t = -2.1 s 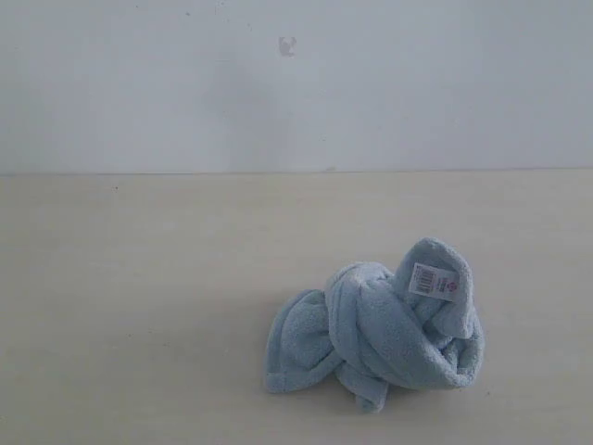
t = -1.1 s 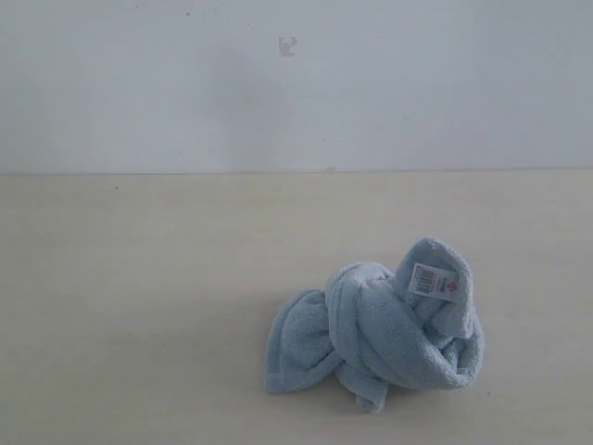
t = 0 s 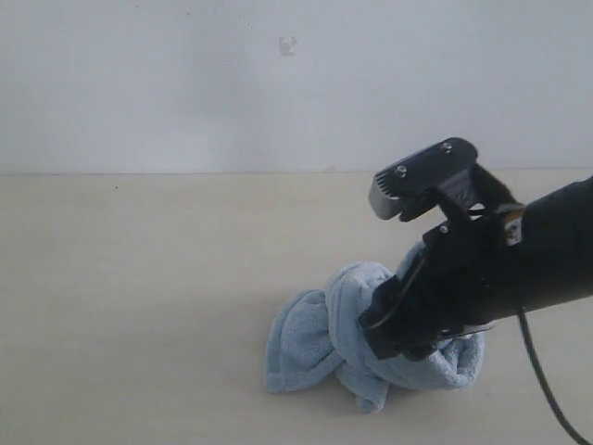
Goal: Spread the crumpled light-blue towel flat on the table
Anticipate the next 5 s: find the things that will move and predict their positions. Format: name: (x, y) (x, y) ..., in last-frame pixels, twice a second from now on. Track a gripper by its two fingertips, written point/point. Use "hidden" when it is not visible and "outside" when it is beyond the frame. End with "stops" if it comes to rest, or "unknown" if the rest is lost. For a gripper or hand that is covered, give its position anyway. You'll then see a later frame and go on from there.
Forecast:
light-blue towel: (380, 330) (379, 332) (366, 329) (373, 323) (386, 341) (349, 356) (293, 362) (230, 344) (166, 327) (198, 362) (244, 406)
left gripper: outside outside outside outside outside outside outside outside (120, 297)/(104, 278) (136, 309)/(119, 290) (155, 323)/(136, 303)
right gripper: (365, 329)/(381, 294) (341, 361)/(352, 323) (335, 351)/(355, 323) (409, 301)/(430, 278) (439, 302)/(460, 280) (423, 313)/(445, 278) (390, 312)/(410, 268) (333, 282)/(341, 248) (275, 252)/(271, 227) (281, 314)/(284, 277) (298, 390)/(311, 337)

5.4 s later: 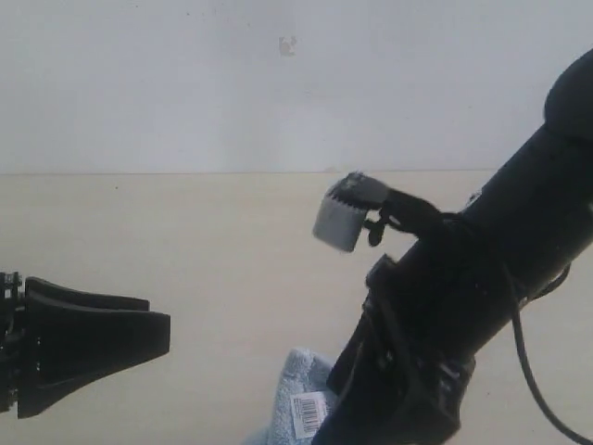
light-blue towel: (278, 438) hidden (264, 431) (235, 348) (206, 265) (171, 263) (167, 286) (219, 246) (202, 273) (185, 299) (170, 322)
left gripper: (169, 334)/(148, 313) (166, 322)/(138, 308) (165, 319)/(135, 306) outside outside outside outside (125, 283)/(109, 269) outside outside outside
right gripper: (310, 443)/(330, 382) outside outside outside (308, 165)/(329, 152) (264, 195)/(285, 181) (206, 231)/(228, 216) (231, 231)/(252, 214) (227, 248)/(261, 217) (223, 265)/(271, 220) (220, 282)/(274, 227)

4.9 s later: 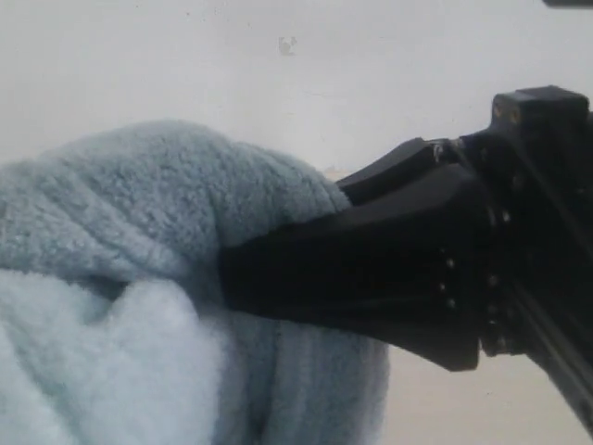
light-blue towel: (171, 320) (164, 331) (157, 341) (161, 347) (169, 357) (151, 380) (135, 391) (137, 401) (138, 411) (139, 418) (143, 421)
left gripper: outside outside outside (133, 263)/(124, 241) (150, 287)/(139, 284) (159, 307)/(148, 304) (148, 321)/(137, 317) (114, 342)/(104, 338) (80, 363)/(71, 358) outside (74, 382)/(65, 376)
right gripper: (221, 278)/(278, 222) (216, 296)/(257, 244) (211, 314)/(235, 265) (244, 334)/(260, 279) (283, 356)/(294, 296) (237, 383)/(239, 337) (194, 412)/(196, 368) (169, 423)/(165, 383) (145, 434)/(134, 399) (139, 443)/(116, 423) (158, 443)/(142, 442)

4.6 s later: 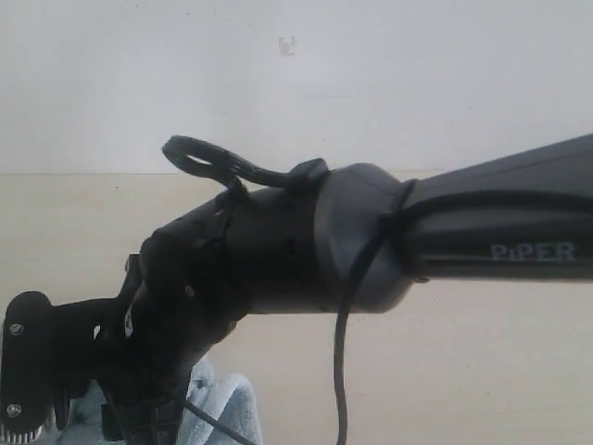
light-blue towel: (139, 419) (144, 422) (146, 403) (167, 350) (227, 324) (287, 341) (308, 357) (315, 377) stops
left gripper: outside (74, 382)/(65, 376) (82, 352)/(72, 347) (51, 333)/(47, 327) (52, 337)/(47, 323) (43, 329)/(42, 314) (41, 298)/(38, 290) (75, 293)/(67, 284) (123, 319)/(93, 303) (202, 362)/(134, 324) (200, 391)/(170, 350)
right gripper: (144, 443)/(116, 431) (162, 443)/(148, 443) (208, 443)/(197, 436) (347, 339)/(336, 326) (455, 281)/(443, 262) (567, 247)/(555, 223) (548, 226)/(544, 185) (555, 227)/(553, 188) (556, 244)/(556, 210) (562, 235)/(567, 201) (563, 238)/(569, 206)

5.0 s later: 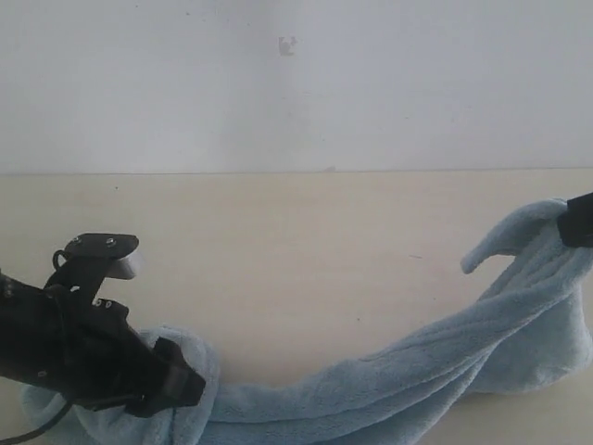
light-blue towel: (315, 377) (315, 376) (320, 371) (326, 368) (336, 374) (346, 381) (352, 386) (352, 390) stops
left gripper: (200, 391)/(170, 350) (183, 365)/(164, 342) (203, 354)/(177, 317) (212, 351)/(176, 305) (172, 379)/(123, 340) (133, 408)/(69, 376) (133, 413)/(70, 382) (191, 385)/(151, 343) (224, 363)/(200, 322) (240, 376)/(220, 335) (253, 395)/(232, 356)
right gripper: (563, 238)/(569, 206) (562, 236)/(570, 206) (569, 214)/(577, 185) (574, 196)/(582, 168) outside outside outside (591, 281)/(591, 272) stops

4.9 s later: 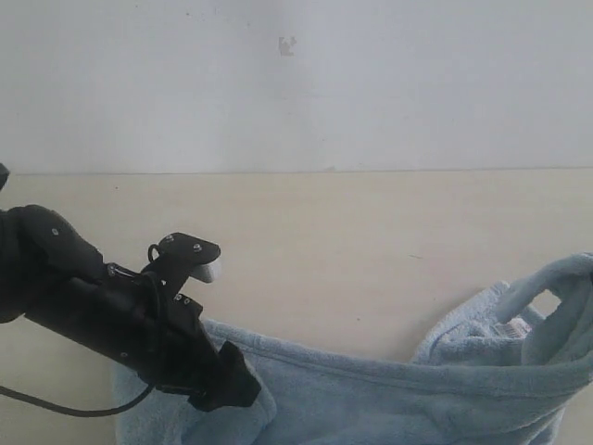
light-blue towel: (352, 391) (352, 391) (351, 390) (347, 386) (321, 376) (288, 362) (278, 352) (278, 354) (278, 356) (276, 350) (274, 344)
left gripper: (255, 395)/(232, 351) (246, 396)/(234, 373) (240, 380)/(238, 368) (204, 329)/(208, 307) (92, 257)/(97, 233) (7, 193)/(8, 178) (19, 149)/(19, 130) (19, 158)/(19, 139) (19, 166)/(19, 147) (19, 174)/(20, 154) (19, 181)/(20, 162)
right gripper: (591, 283)/(591, 273) (591, 283)/(591, 273) (591, 283)/(591, 273) (591, 283)/(591, 273) outside (546, 324)/(565, 282) (542, 443)/(537, 397) outside outside outside (508, 362)/(514, 334)

